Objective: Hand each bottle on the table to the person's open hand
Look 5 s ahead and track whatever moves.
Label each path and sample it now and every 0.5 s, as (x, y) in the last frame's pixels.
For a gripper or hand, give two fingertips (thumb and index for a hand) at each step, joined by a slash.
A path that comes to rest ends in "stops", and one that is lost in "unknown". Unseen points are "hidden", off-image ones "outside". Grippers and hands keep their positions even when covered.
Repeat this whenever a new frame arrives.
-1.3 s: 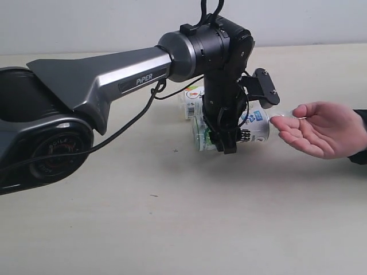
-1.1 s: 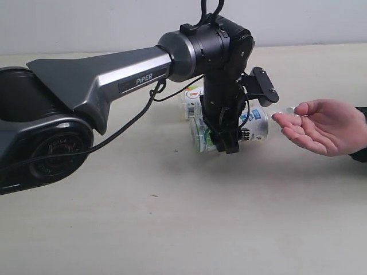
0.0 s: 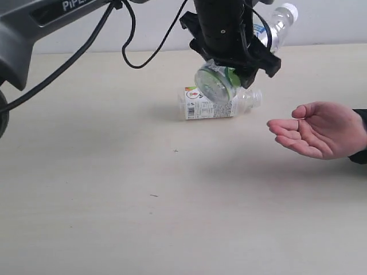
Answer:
clear bottle with green and blue label: (244, 56) (273, 82) (302, 107) (325, 128) (322, 130) (323, 129) (327, 124) (342, 109) hidden hidden hidden
person's hand: (292, 115)/(267, 123) (293, 114)/(269, 123) (295, 114)/(270, 124) (295, 113)/(272, 124) (295, 113)/(274, 124) (296, 112)/(277, 124) (298, 110)/(281, 126) (305, 102)/(325, 103) outside outside outside
robot's left gripper: (219, 68)/(249, 87) (275, 108)/(322, 115) (308, 145)/(356, 139) (309, 157)/(351, 141) (304, 159)/(355, 138) (301, 164)/(357, 149) (285, 145)/(347, 143) (242, 120)/(246, 121) (150, 106)/(150, 106) (40, 112)/(40, 112) (15, 118)/(16, 118)

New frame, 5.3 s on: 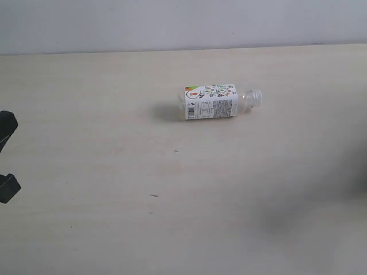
clear bottle with white patterned label: (219, 102) (219, 102) (219, 102) (219, 102) (219, 102) (219, 102) (219, 102) (219, 102) (218, 100) (213, 54) (262, 32)
robot's right gripper: outside outside outside outside (284, 29)/(284, 29) (224, 92)/(221, 56) (221, 107)/(219, 68) (222, 121)/(217, 84) (218, 112)/(216, 87) (201, 81)/(203, 54) (250, 29)/(283, 14)

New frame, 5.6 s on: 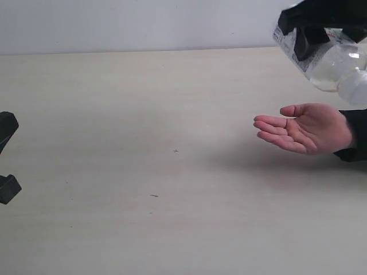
clear bottle with white patterned label: (323, 58) (303, 112) (305, 113) (307, 115) (309, 116) hidden hidden hidden hidden hidden hidden
person's hand: (280, 111)/(254, 119) (284, 109)/(257, 116) (286, 107)/(260, 115) (288, 105)/(263, 114) (289, 104)/(264, 113) outside outside outside outside outside outside
robot's left gripper: (16, 119)/(16, 119) (16, 119)/(16, 119) (16, 119)/(16, 119) (16, 119)/(16, 119) (16, 119)/(16, 119) (16, 119)/(16, 119) (16, 119)/(16, 119) (16, 119)/(16, 119) (16, 119)/(16, 119) outside outside
robot's right gripper: (300, 57)/(343, 46) (284, 112)/(323, 107) (290, 115)/(329, 109) (280, 108)/(328, 102) (309, 19)/(328, 19) outside (365, 73)/(365, 73) (363, 83)/(363, 83) stops

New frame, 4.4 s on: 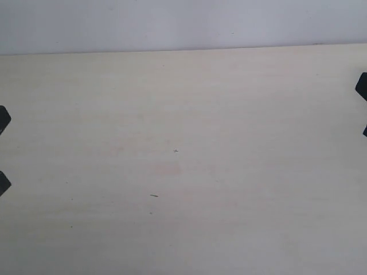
robot's left gripper: (8, 112)/(8, 112) outside outside outside outside stops
robot's right gripper: (363, 83)/(363, 83) (363, 84)/(363, 84) (363, 83)/(363, 83) (363, 82)/(363, 82) (363, 82)/(364, 82) (363, 82)/(364, 82) outside outside outside outside outside

